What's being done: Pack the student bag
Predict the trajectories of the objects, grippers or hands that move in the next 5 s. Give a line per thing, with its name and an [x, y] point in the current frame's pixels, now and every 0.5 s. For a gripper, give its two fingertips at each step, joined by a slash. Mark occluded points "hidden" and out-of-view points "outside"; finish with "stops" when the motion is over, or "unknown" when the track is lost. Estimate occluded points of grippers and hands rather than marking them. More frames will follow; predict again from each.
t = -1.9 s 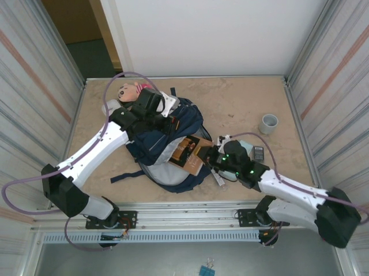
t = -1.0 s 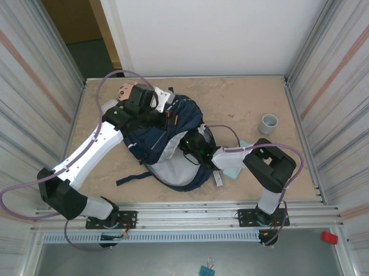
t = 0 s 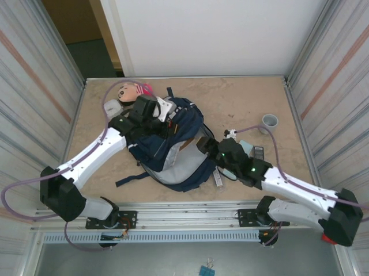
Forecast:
navy blue backpack: [171, 144] [172, 144] [172, 144] [172, 142] [172, 139] [172, 130] [172, 125] [172, 125] [172, 125] [172, 127] [175, 130]
robot's left gripper: [175, 126]/[176, 126] [191, 151]/[195, 154] [164, 128]/[178, 132] [142, 143]/[156, 141] [139, 145]/[152, 142] [135, 143]/[147, 141] [139, 148]/[149, 149] [147, 142]/[149, 142] [152, 144]/[153, 145] [168, 149]/[169, 150] [172, 147]/[178, 159]
robot's right gripper: [200, 140]/[208, 148] [216, 149]/[228, 149] [193, 167]/[206, 153] [179, 192]/[182, 172] [178, 173]/[178, 172] [189, 142]/[189, 140] [191, 136]/[191, 134] [190, 137]/[191, 136] [191, 135]/[191, 134] [186, 138]/[187, 136] [186, 144]/[187, 143]

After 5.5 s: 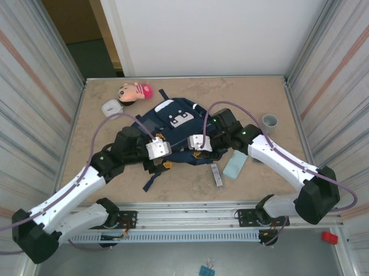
navy blue backpack: [177, 133] [177, 134] [177, 135] [177, 135] [177, 135] [177, 136] [177, 138] [175, 139] [171, 142] [167, 144] [167, 146]
robot's left gripper: [165, 140]/[171, 161] [174, 151]/[174, 152] [175, 155]/[175, 156] [173, 153]/[174, 153] [173, 153]/[173, 153] [168, 151]/[168, 152] [167, 147]/[175, 163] [188, 158]/[188, 159] [166, 157]/[169, 162] [182, 145]/[189, 159] [177, 152]/[178, 153]
robot's right gripper: [193, 153]/[193, 151] [198, 152]/[198, 149] [188, 158]/[199, 151] [183, 149]/[194, 150] [187, 144]/[188, 144] [213, 140]/[214, 140] [201, 140]/[202, 141] [199, 139]/[200, 139] [208, 133]/[209, 133] [194, 133]/[195, 133] [208, 130]/[209, 130]

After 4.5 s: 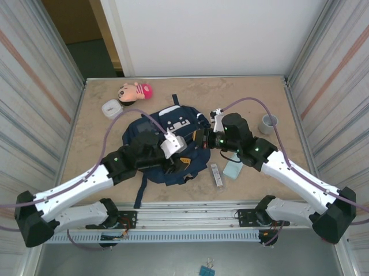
navy blue backpack: [167, 144] [167, 146] [166, 148] [165, 149] [164, 151] [164, 158] [163, 158] [161, 149] stops
robot's left gripper: [182, 145]/[189, 158] [177, 152]/[177, 153] [176, 152]/[176, 153] [175, 150]/[176, 151] [166, 158]/[166, 159] [158, 147]/[166, 166] [136, 156]/[153, 157] [144, 153]/[158, 151] [145, 140]/[162, 142] [167, 151]/[178, 166] [178, 152]/[184, 163]
robot's right gripper: [194, 133]/[195, 133] [208, 130]/[209, 131] [215, 124]/[215, 125] [212, 126]/[213, 126] [213, 126]/[221, 133] [206, 135]/[217, 141] [188, 159]/[198, 163] [189, 143]/[196, 147] [196, 129]/[206, 132] [201, 146]/[212, 146] [206, 144]/[216, 145]

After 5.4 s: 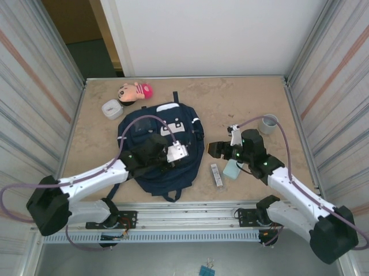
robot's left gripper: [179, 154]/[180, 155] [173, 159]/[173, 160] [172, 158]/[173, 159] [173, 158]/[173, 159] [172, 156]/[173, 157] [171, 151]/[172, 152] [173, 151]/[173, 152] [175, 148]/[175, 149] [177, 144]/[177, 145] [179, 148]/[179, 149] [180, 149]/[180, 150]
robot's right gripper: [208, 145]/[218, 144] [198, 127]/[205, 126] [191, 135]/[196, 134] [193, 142]/[196, 141] [196, 139]/[196, 139] [197, 140]/[198, 140] [196, 150]/[197, 150] [187, 161]/[187, 161] [185, 156]/[191, 159] [192, 143]/[198, 149] [187, 138]/[195, 148]

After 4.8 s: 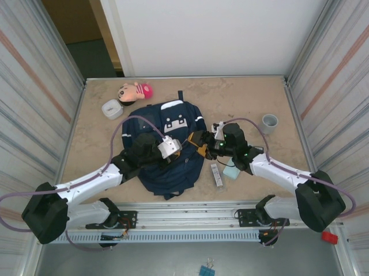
navy blue backpack: [164, 148] [164, 148] [164, 148] [163, 148] [163, 148] [163, 148] [163, 148] [163, 148] [167, 147] [169, 145] [172, 144]
robot's left gripper: [179, 149]/[180, 150] [180, 150]/[181, 151] [176, 147]/[184, 157] [168, 164]/[178, 167] [177, 161]/[187, 162] [179, 167]/[188, 167] [179, 168]/[188, 167] [183, 166]/[188, 166] [178, 168]/[179, 168] [169, 169]/[170, 169] [168, 166]/[169, 166]
robot's right gripper: [189, 138]/[195, 147] [185, 135]/[192, 146] [184, 141]/[186, 143] [182, 141]/[184, 143] [181, 141]/[182, 143] [181, 142]/[182, 143] [181, 141]/[182, 143] [181, 141]/[182, 143] [187, 138]/[188, 140] [186, 131]/[191, 138] [180, 144]/[181, 145]

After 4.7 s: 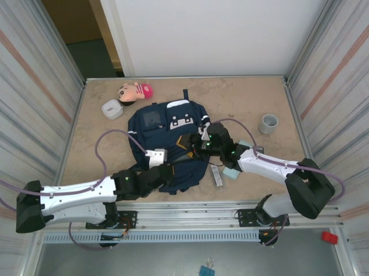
navy blue backpack: [169, 145] [174, 143] [176, 142] [177, 143] [180, 142] [181, 143] [180, 144] [182, 145] [181, 149] [175, 146] [169, 143]
robot's left gripper: [171, 167]/[172, 167] [163, 165]/[163, 165] [161, 162]/[162, 162] [154, 155]/[155, 155] [151, 142]/[152, 142] [158, 152]/[159, 152] [163, 158]/[166, 158] [157, 152]/[157, 152] [145, 145]/[148, 145] [128, 143]/[142, 138] [126, 146]/[141, 141]
robot's right gripper: [178, 141]/[183, 147] [188, 137]/[189, 139] [181, 135]/[187, 142] [184, 132]/[186, 134] [185, 123]/[186, 124] [184, 117]/[189, 123] [185, 130]/[186, 131] [187, 126]/[188, 127] [185, 125]/[186, 126] [175, 127]/[176, 128] [164, 132]/[170, 137]

